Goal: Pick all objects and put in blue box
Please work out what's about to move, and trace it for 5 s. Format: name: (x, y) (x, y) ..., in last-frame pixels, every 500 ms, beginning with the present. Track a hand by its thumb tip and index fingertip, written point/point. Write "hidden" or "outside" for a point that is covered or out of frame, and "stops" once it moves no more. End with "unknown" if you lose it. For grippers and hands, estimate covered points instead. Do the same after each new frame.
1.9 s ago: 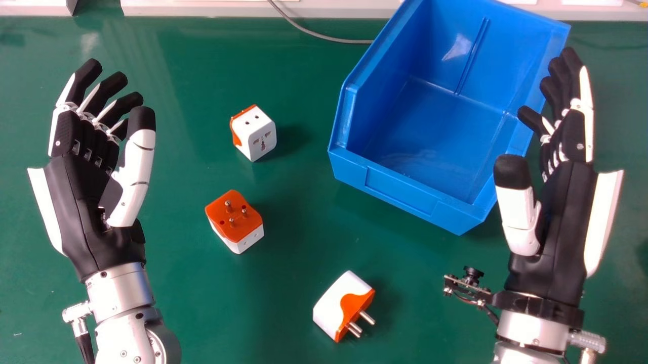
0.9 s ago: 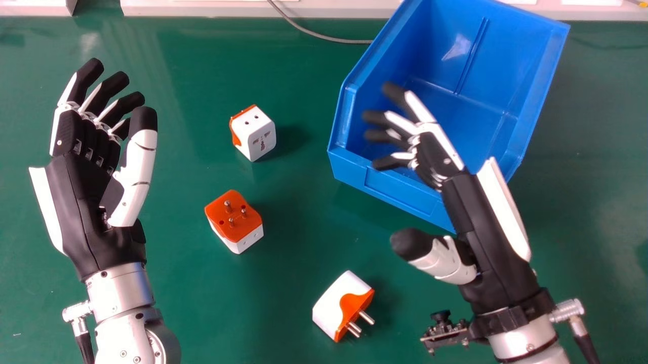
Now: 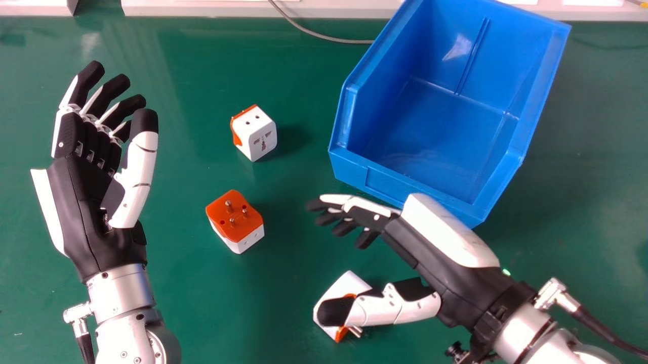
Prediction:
white and orange plug adapter: (343, 306) (343, 306) (343, 306) (343, 306) (343, 306) (343, 306) (343, 306) (343, 306) (342, 307) (335, 310) (330, 308)
right robot hand: (320, 313)/(309, 206) (311, 348)/(315, 250) (312, 361)/(320, 250) (321, 363)/(319, 251) (338, 363)/(316, 258) (341, 363)/(312, 261) (338, 362)/(311, 258) (339, 361)/(311, 263) (337, 358)/(314, 273) (325, 350)/(316, 283) (315, 349)/(311, 282)

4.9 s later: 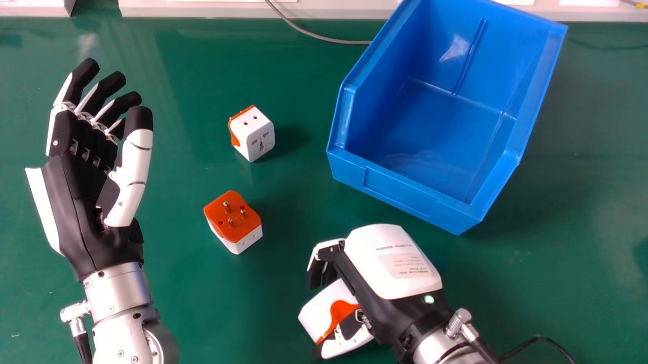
white and orange plug adapter: (331, 311) (324, 295) (320, 271) (343, 209) (387, 127) (421, 64) (431, 65) (440, 64) (445, 96) (460, 107) (471, 115)
blue plastic bin: (449, 113) (449, 113) (449, 113) (449, 113) (449, 113) (449, 113) (451, 112) (453, 111) (463, 115) (459, 118) (456, 119)
right robot hand: (318, 352)/(313, 286) (305, 336)/(303, 264) (295, 313)/(298, 236) (313, 249)/(326, 176) (353, 167)/(370, 93) (386, 106)/(400, 27) (405, 103)/(411, 30) (423, 100)/(424, 31) (438, 131)/(429, 69) (438, 136)/(426, 42) (433, 138)/(421, 11)

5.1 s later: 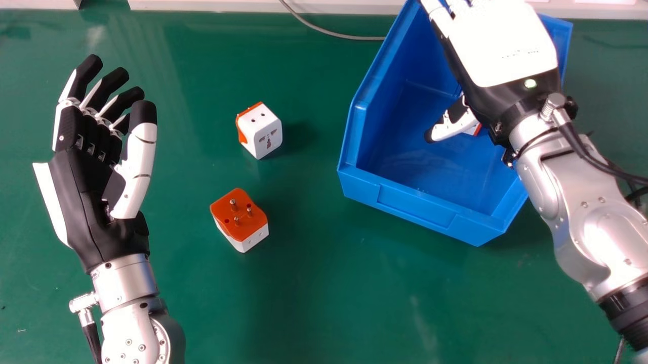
left robot hand: (144, 104)/(96, 59) (144, 104)/(96, 58) (141, 101)/(93, 54) (139, 102)/(91, 54) (137, 103)/(89, 55) (136, 103)/(89, 56) (137, 103)/(89, 56) (135, 103)/(89, 55) (132, 102)/(86, 55) (129, 102)/(83, 55) (124, 101)/(78, 54)
right robot hand: (427, 136)/(418, 0) (392, 91)/(420, 0) (359, 70)/(425, 0) (335, 177)/(372, 68) (311, 285)/(318, 136) (300, 325)/(295, 159) (288, 321)/(272, 150) (270, 321)/(234, 161) (251, 298)/(187, 177) (245, 278)/(173, 173) (258, 268)/(184, 177)

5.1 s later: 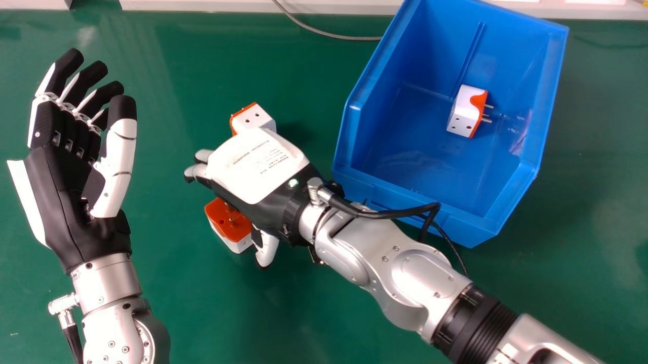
white and orange plug adapter: (235, 221) (235, 222) (239, 225) (263, 239) (277, 247) (283, 244) (286, 243) (289, 242) stops
right robot hand: (261, 266)/(187, 179) (265, 276)/(194, 203) (261, 280)/(199, 220) (251, 282)/(212, 239) (248, 277)/(217, 238) (253, 265)/(224, 227) (273, 275)/(228, 225) (288, 279)/(231, 220) (300, 279)/(232, 213) (312, 278)/(233, 206) (313, 279)/(233, 211)

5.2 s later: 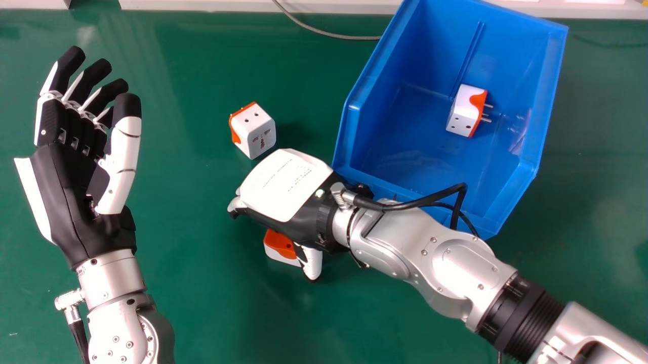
white and orange plug adapter: (293, 242) (293, 242) (290, 241) (288, 240) (288, 240) (286, 238) (277, 235) (279, 227) (305, 196) (362, 149) (416, 98)
left robot hand: (128, 97)/(79, 51) (128, 97)/(80, 51) (129, 98)/(80, 51) (131, 98)/(80, 51) (130, 98)/(80, 50) (130, 98)/(80, 50) (130, 99)/(81, 51) (134, 101)/(85, 53) (140, 101)/(92, 54) stops
right robot hand: (311, 279)/(233, 215) (322, 278)/(246, 217) (317, 276)/(248, 220) (312, 273)/(249, 222) (306, 276)/(255, 227) (297, 275)/(256, 224) (279, 276)/(248, 213) (268, 274)/(254, 196) (286, 245)/(284, 159) (335, 196)/(343, 108) (382, 144)/(400, 53)

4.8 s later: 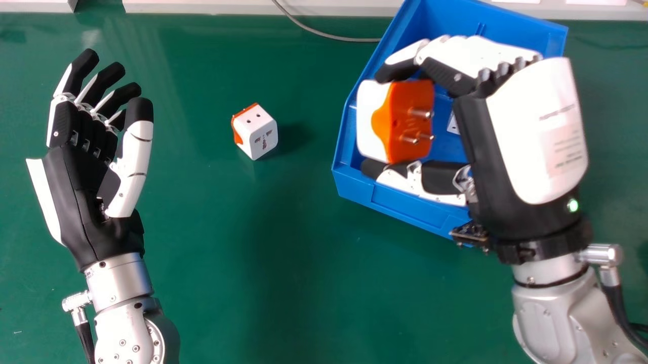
white and orange plug adapter: (396, 121) (438, 68) (447, 51) (447, 75) (447, 81) (465, 84) (447, 108) (428, 133) stops
right robot hand: (364, 167)/(379, 78) (403, 116)/(423, 22) (416, 99)/(428, 9) (421, 118)/(428, 38) (424, 123)/(428, 45) (441, 124)/(448, 47) (442, 131)/(442, 9) (436, 131)/(440, 2) (397, 126)/(412, 0) (345, 138)/(339, 0) (311, 156)/(238, 0)

